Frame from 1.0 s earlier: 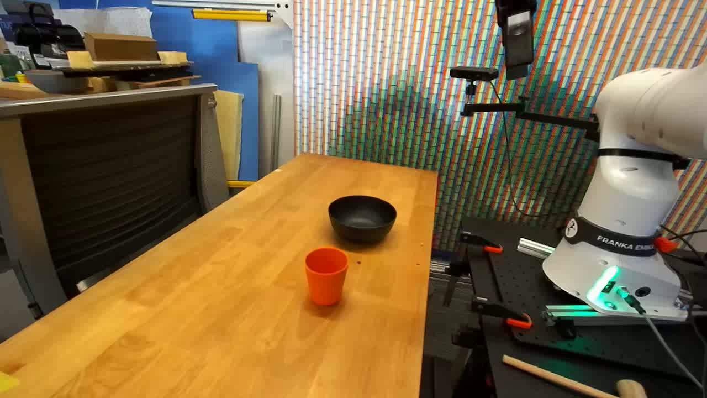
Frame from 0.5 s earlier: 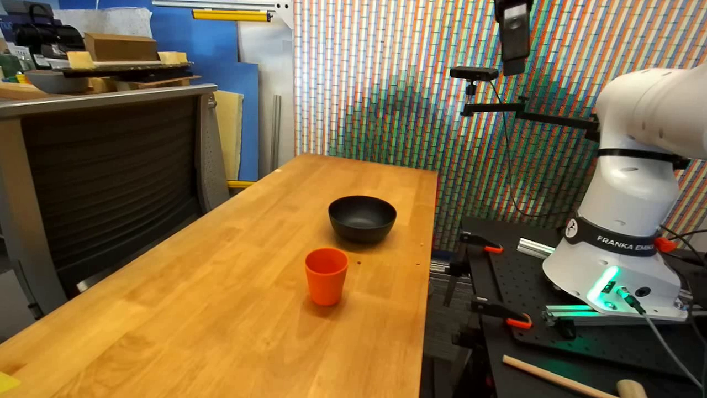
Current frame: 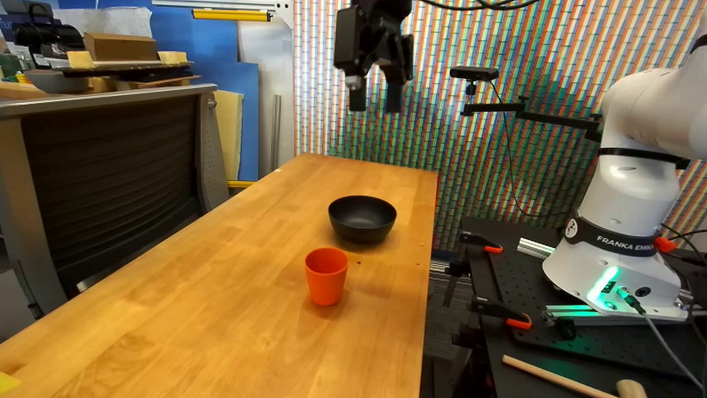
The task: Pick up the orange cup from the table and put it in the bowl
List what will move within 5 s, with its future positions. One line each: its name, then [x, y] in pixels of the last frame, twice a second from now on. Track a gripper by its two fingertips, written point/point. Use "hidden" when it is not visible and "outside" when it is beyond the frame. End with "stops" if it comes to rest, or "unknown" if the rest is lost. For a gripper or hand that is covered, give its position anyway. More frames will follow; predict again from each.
orange cup: [326, 276] [326, 276] [326, 276] [322, 278] [317, 280] [312, 260] [329, 199] [363, 173] [362, 176] [344, 186] [337, 214]
gripper: [390, 114]/[357, 114] [353, 178]/[318, 193] [350, 223]/[317, 246] [346, 243]/[316, 262] [334, 260]/[322, 267] [334, 255]/[332, 256] [346, 185]/[344, 185] [382, 159]/[379, 159] [384, 174]/[381, 174] [357, 180]/[355, 180] [354, 210]/[352, 210]

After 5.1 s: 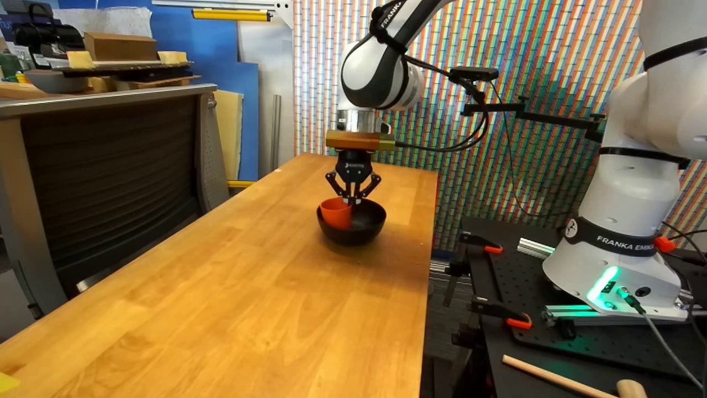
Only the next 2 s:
gripper: [353, 214]/[351, 214] [354, 225]/[336, 224] [349, 198]/[308, 201] [403, 139]/[371, 146] [460, 107]/[447, 109]

